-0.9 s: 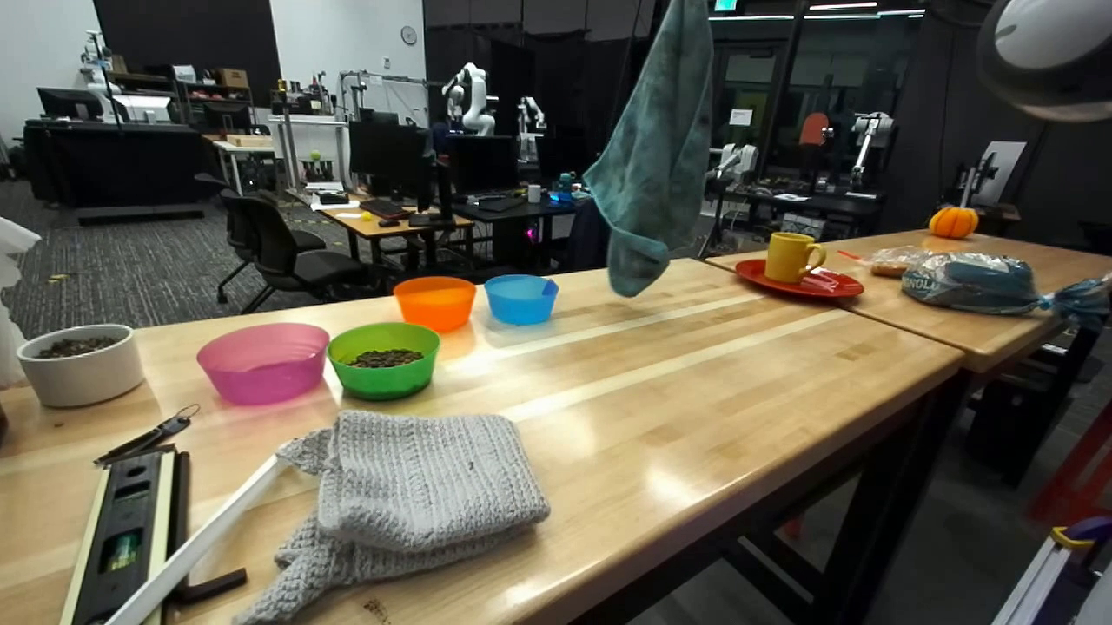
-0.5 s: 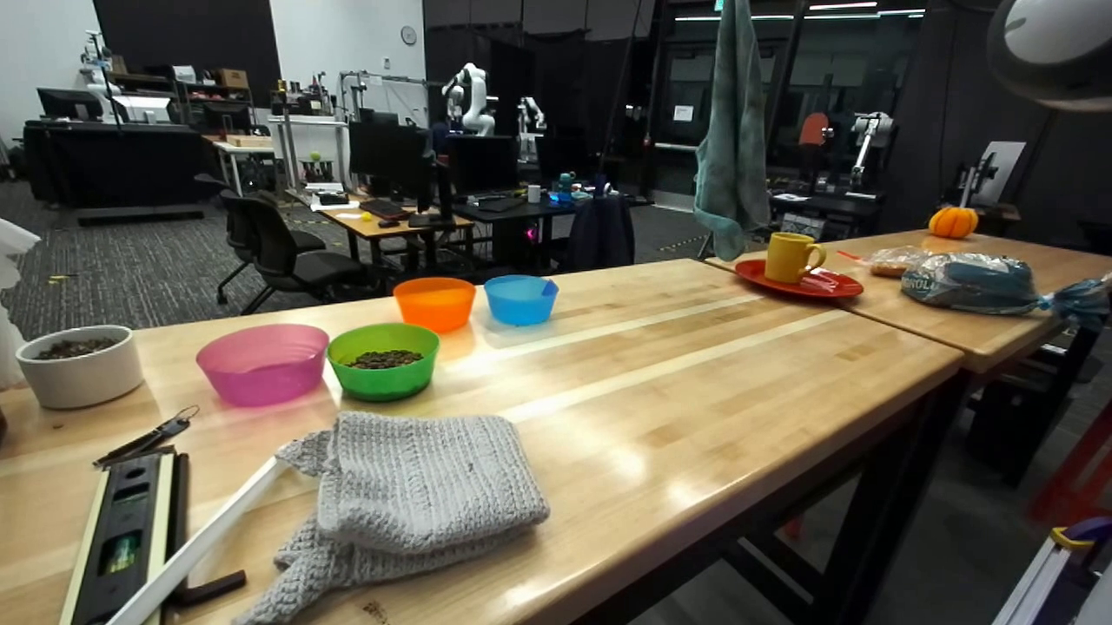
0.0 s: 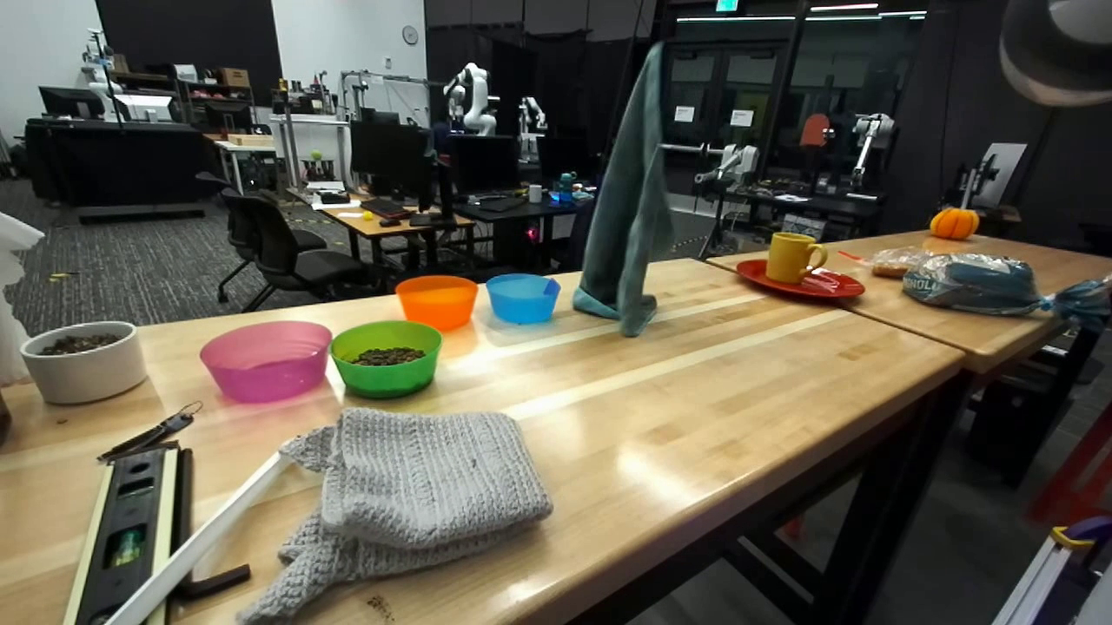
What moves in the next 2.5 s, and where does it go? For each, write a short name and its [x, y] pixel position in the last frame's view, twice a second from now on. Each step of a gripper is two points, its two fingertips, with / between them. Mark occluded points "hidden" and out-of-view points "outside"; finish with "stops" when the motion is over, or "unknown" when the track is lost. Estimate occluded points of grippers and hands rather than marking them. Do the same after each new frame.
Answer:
teal towel: [625, 222] [595, 312] stops
gripper: outside outside [672, 1]/outside [648, 79]/[599, 65] [643, 99]/[594, 83] [714, 104]/[667, 99]

